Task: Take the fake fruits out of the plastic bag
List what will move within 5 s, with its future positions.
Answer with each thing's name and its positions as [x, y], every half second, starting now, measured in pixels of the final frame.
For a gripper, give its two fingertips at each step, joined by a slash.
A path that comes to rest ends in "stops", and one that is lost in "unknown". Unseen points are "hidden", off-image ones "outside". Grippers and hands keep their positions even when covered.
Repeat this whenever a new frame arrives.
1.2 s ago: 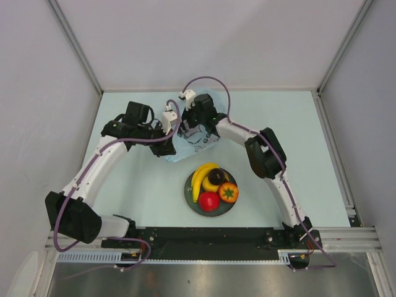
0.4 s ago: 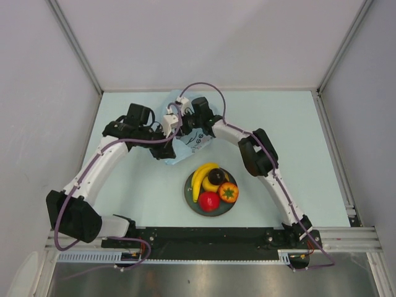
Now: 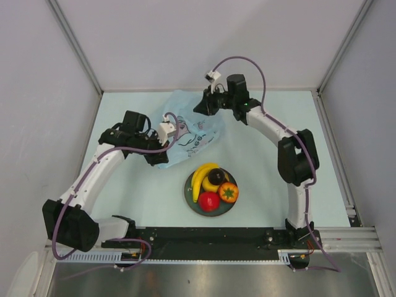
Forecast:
light blue printed plastic bag: [188, 127] [183, 124] [240, 119] [249, 140] [255, 143] [261, 140] [267, 137] [271, 137] [272, 137] [275, 132] [281, 126]
robot's left gripper: [168, 161]/[168, 161] [173, 143]/[173, 143] [201, 144]/[201, 144] [209, 156]/[209, 156] [227, 145]/[227, 145] [233, 148]/[233, 148] [242, 147]/[242, 147] [243, 148]/[243, 148] [243, 148]/[243, 148] [243, 145]/[243, 145] [231, 125]/[239, 137]
robot's right gripper: [193, 111]/[194, 110] [195, 129]/[202, 124] [275, 105]/[283, 103] [266, 139]/[273, 137] [255, 145]/[263, 139] [256, 147]/[260, 142] [267, 139]/[280, 129] [281, 142]/[292, 134] [280, 132]/[285, 129] [277, 134]/[282, 130] [239, 176]/[239, 169]

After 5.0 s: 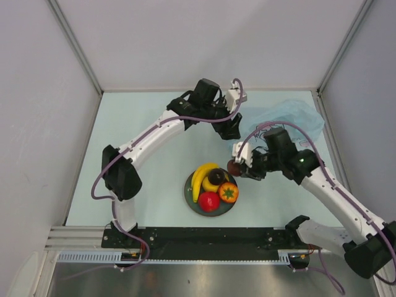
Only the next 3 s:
light blue printed plastic bag: [282, 126] [278, 130] [278, 134] [278, 134] [278, 134] [278, 134] [283, 132]
dark reddish-purple round fruit: [235, 167] [213, 187] [203, 189] [203, 191] hidden hidden [205, 186]
robot's left gripper: [233, 126]/[240, 137] [186, 129]/[198, 138] [175, 145]/[187, 153] [165, 144]/[178, 151] [169, 146]/[180, 153] [171, 147]/[181, 155] [169, 149]/[180, 156]
robot's right gripper: [241, 174]/[241, 167] [221, 193]/[219, 186] [211, 196]/[211, 189] [209, 196]/[211, 190] [208, 199]/[212, 186] [215, 204]/[218, 190] [243, 183]/[249, 174]

